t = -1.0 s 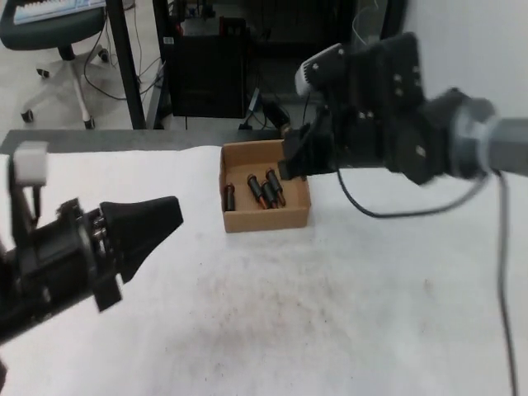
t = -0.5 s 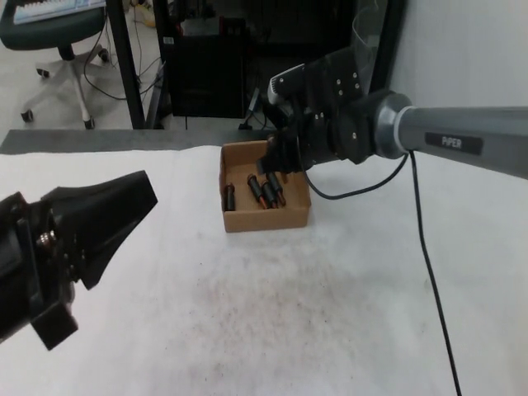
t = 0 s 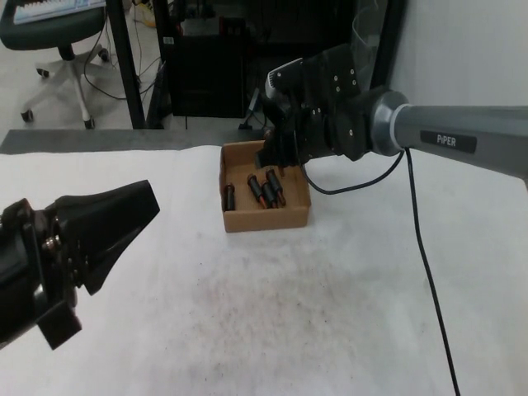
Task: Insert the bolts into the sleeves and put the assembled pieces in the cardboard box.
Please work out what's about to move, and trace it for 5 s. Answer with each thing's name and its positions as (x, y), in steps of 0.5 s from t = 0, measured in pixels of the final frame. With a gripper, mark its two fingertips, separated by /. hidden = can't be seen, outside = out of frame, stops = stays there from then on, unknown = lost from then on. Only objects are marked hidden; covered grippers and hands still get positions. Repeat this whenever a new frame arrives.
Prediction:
bolt in black sleeve: (275, 153) (271, 175) stops
bolt in black sleeve: (257, 191) (249, 194) (244, 196) stops
bolt in black sleeve: (276, 186) (288, 184) (294, 179) stops
left gripper: (151, 192)/(155, 198) (151, 192)/(155, 198) (145, 180)/(149, 186) (115, 180)/(128, 212) (73, 193)/(101, 269) (27, 328)/(73, 355) (2, 387)/(54, 387) (2, 392)/(56, 392) (2, 392)/(58, 390) (16, 394)/(72, 392) (14, 390)/(66, 387)
right gripper: (270, 141)/(258, 160) (271, 136)/(262, 156) (290, 124)/(279, 142) (352, 154)/(342, 183) (441, 217)/(434, 268) (482, 332)/(472, 378) (495, 377)/(475, 394) stops

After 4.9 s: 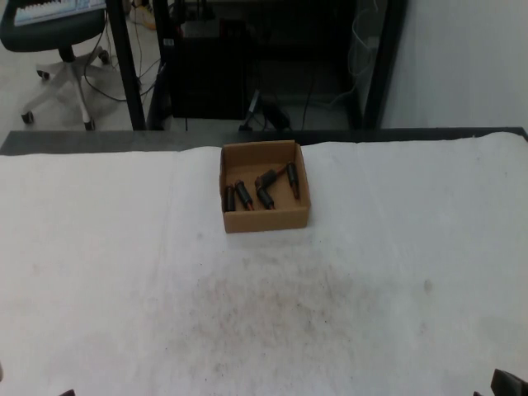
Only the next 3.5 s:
left gripper: (16, 394)/(72, 392) (2, 369)/(43, 368) outside outside outside outside outside (20, 328)/(73, 394)
right gripper: (496, 373)/(476, 394) (496, 373)/(476, 394) (496, 373)/(476, 394) (508, 372)/(499, 393) (509, 371)/(506, 387) (497, 370)/(492, 379) stops

